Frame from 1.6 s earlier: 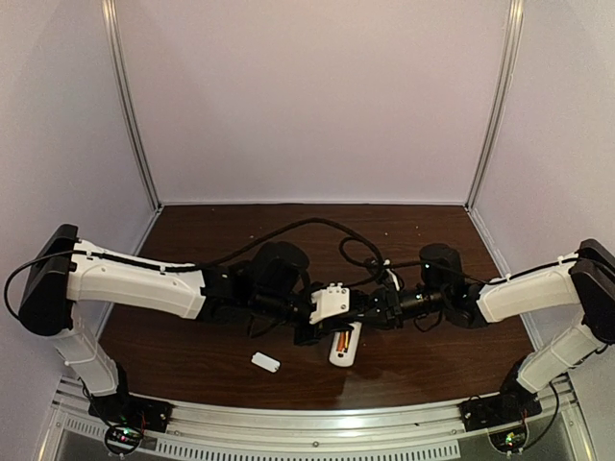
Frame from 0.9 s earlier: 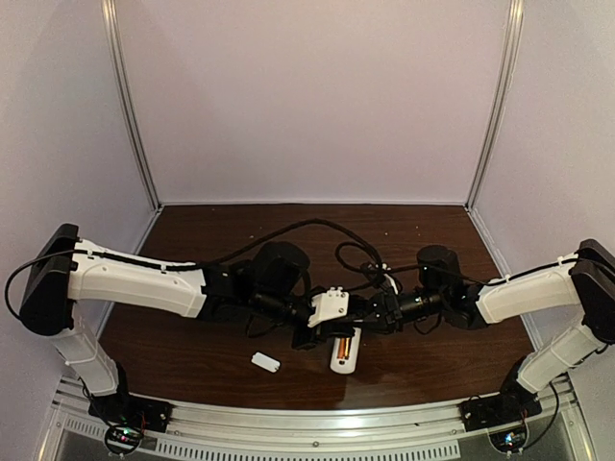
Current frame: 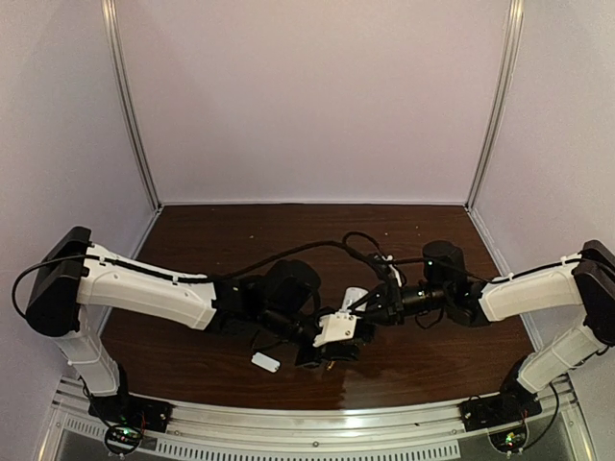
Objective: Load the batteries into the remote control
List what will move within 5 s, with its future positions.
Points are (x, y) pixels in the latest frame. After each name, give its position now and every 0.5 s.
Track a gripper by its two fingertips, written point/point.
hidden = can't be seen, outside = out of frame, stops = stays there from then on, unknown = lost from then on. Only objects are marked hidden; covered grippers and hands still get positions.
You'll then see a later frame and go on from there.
white remote control: (350, 321) (365, 324) (375, 325) (378, 324) (381, 323) (381, 325) (379, 318) (370, 301) (356, 294) (348, 303) (345, 319)
gold and black battery: (332, 362) (332, 373) (333, 379) (334, 378) (334, 377) (327, 360) (325, 337) (327, 330) (327, 330) (325, 334) (318, 346)
robot's left gripper: (357, 352)/(355, 359) (332, 303)/(336, 319) (323, 361)/(326, 379) (330, 373)/(333, 394) (329, 375)/(330, 382) (317, 342)/(314, 357) (300, 300)/(312, 316) (305, 324)/(324, 324) (308, 332)/(324, 329) (313, 334)/(327, 330) (310, 336)/(321, 333)
robot's right gripper: (348, 311)/(350, 314) (366, 306)/(369, 309) (376, 313)/(380, 315) (379, 311)/(383, 313) (381, 310)/(385, 312) (381, 312)/(384, 314) (377, 306)/(381, 308) (371, 283)/(375, 285) (354, 284)/(358, 286) (348, 294)/(352, 296) (342, 309)/(346, 311)

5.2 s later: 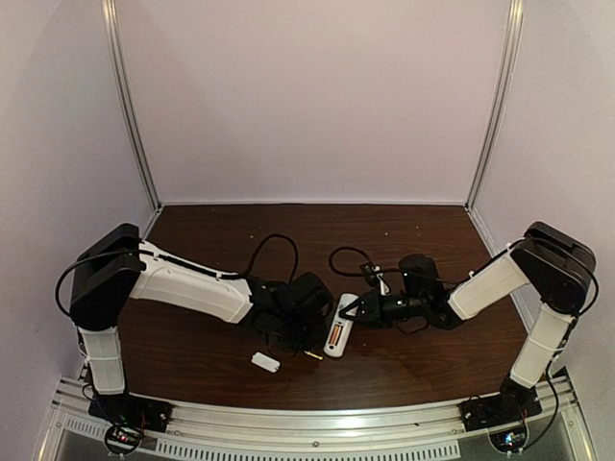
white remote control: (341, 326) (343, 327) (343, 327) (345, 331) (344, 324) (340, 305) (336, 313) (336, 325) (348, 323) (358, 322) (360, 319)
gold and black battery: (313, 354) (308, 367) hidden hidden hidden hidden (316, 340) (312, 348) (314, 346) (321, 342) (335, 338)
robot's left gripper: (313, 338)/(323, 335) (285, 353)/(306, 348) (297, 375)/(318, 371) (310, 363)/(323, 360) (308, 355)/(323, 351) (306, 352)/(321, 348) (302, 340)/(315, 335) (307, 338)/(319, 334) (292, 344)/(305, 342) (303, 345)/(318, 343) (317, 340)/(332, 339)
robot's right gripper: (340, 314)/(344, 316) (342, 316)/(345, 318) (342, 316)/(345, 318) (345, 320)/(348, 322) (343, 307)/(346, 309) (335, 292)/(340, 293) (337, 304)/(341, 305) (332, 317)/(335, 318) (347, 313)/(351, 314) (357, 311)/(361, 313) (358, 310)/(362, 311)

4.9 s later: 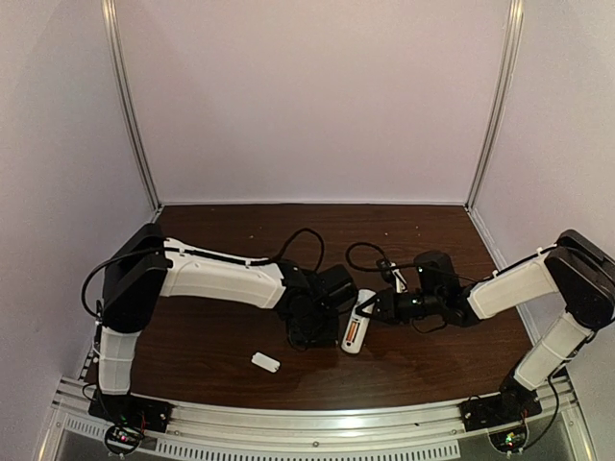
white remote control: (358, 322) (369, 309) (372, 306) (374, 308) (371, 313) (362, 313) (358, 312) stops
gold and black battery: (334, 338) (337, 336) (337, 336) hidden hidden (342, 310) (346, 313) (350, 316) (349, 318) stops
robot's left gripper: (315, 341)/(330, 341) (315, 337)/(333, 337) (324, 332)/(340, 332) (335, 335)/(336, 335) (320, 330)/(322, 331) (365, 290)/(367, 291) (364, 300)/(366, 302) (356, 303)/(357, 304) (353, 309)/(354, 310) (346, 310)/(352, 315) (339, 310)/(348, 317)
robot's right gripper: (358, 310)/(362, 312) (368, 299)/(372, 300) (368, 296)/(372, 297) (376, 294)/(380, 295) (373, 304)/(376, 306) (357, 301)/(359, 303) (357, 294)/(357, 298) (357, 295)/(357, 300) stops

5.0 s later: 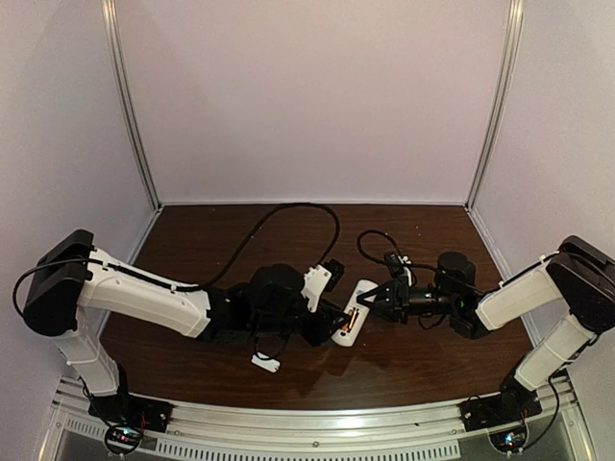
white remote control: (355, 313) (353, 321) (349, 331) (346, 336) (345, 338) (345, 341) (346, 345) (349, 351) (353, 357) (356, 361) (357, 364)
gold and black battery: (354, 320) (351, 330) (348, 341) (344, 347) (344, 350) (344, 352) (346, 357) (350, 363) (355, 368) (358, 374) (359, 376)
robot's left gripper: (338, 310)/(348, 317) (335, 303)/(340, 319) (340, 327)/(340, 335) (343, 329)/(342, 337) (343, 333)/(343, 341) (343, 335)/(342, 344) (343, 340)/(342, 348) (347, 352)/(346, 358) (350, 357)/(348, 361) (352, 363)/(351, 368) (352, 369)/(350, 373)
robot's right gripper: (358, 299)/(358, 303) (355, 306)/(356, 309) (348, 318)/(349, 321) (344, 323)/(346, 325) (343, 325)/(345, 327) (343, 329)/(345, 331) (342, 331)/(344, 333) (346, 340)/(348, 342) (347, 344)/(350, 346) (349, 349)/(353, 350) (351, 354)/(354, 356)

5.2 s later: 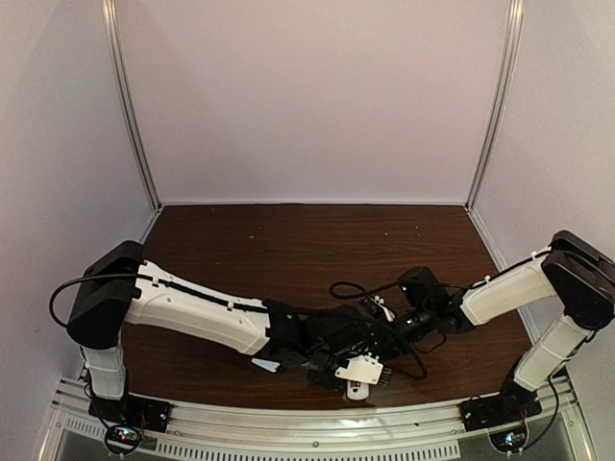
white remote control: (357, 365) (361, 368) (363, 371) (361, 367) (357, 345) (355, 317) (356, 299) stops
gold and black battery: (359, 377) hidden hidden hidden (357, 341) (357, 329) (357, 312) stops
robot's left gripper: (353, 368)/(351, 372) (357, 370)/(357, 371) (357, 373)/(357, 374) (355, 372)/(354, 374) (329, 350)/(328, 360) (285, 282)/(307, 320) (326, 297)/(344, 320) (343, 302)/(353, 312) (351, 306)/(358, 311) (353, 307)/(358, 311) (356, 308)/(361, 311)
robot's right gripper: (351, 354)/(355, 356) (353, 355)/(357, 358) (354, 357)/(359, 360) (353, 357)/(357, 360) (349, 332)/(352, 334) (352, 303)/(354, 304) (355, 285)/(356, 286) stops

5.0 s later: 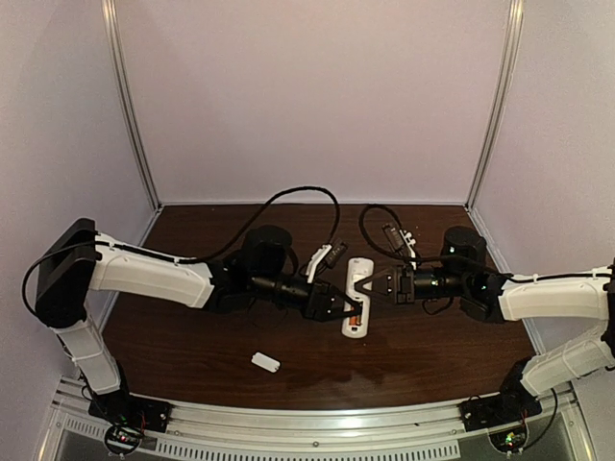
white remote control: (357, 298) (358, 299) (356, 302) (356, 305) (357, 309) (357, 309) (362, 309) (370, 309) (374, 313) (371, 317) (355, 321)
gold and black battery: (358, 313) (360, 314) (357, 317) (357, 317) (357, 317) (357, 317) (362, 318) (369, 319) (373, 324) (370, 327) (353, 329)
robot's left gripper: (356, 308)/(361, 311) (357, 310)/(362, 312) (352, 309)/(359, 313) (342, 308)/(352, 316) (339, 321)/(351, 327) (347, 319)/(359, 322) (348, 319)/(358, 322) (302, 295)/(319, 308) (270, 348)/(284, 366) (273, 360)/(280, 371) (288, 329)/(313, 353)
robot's right gripper: (354, 287)/(355, 286) (354, 287)/(355, 287) (352, 290)/(353, 290) (352, 296)/(355, 298) (355, 294)/(359, 298) (356, 294)/(359, 298) (357, 293)/(360, 297) (371, 293)/(375, 296) (371, 299)/(374, 302) (370, 307)/(373, 309) (355, 307)/(357, 311)

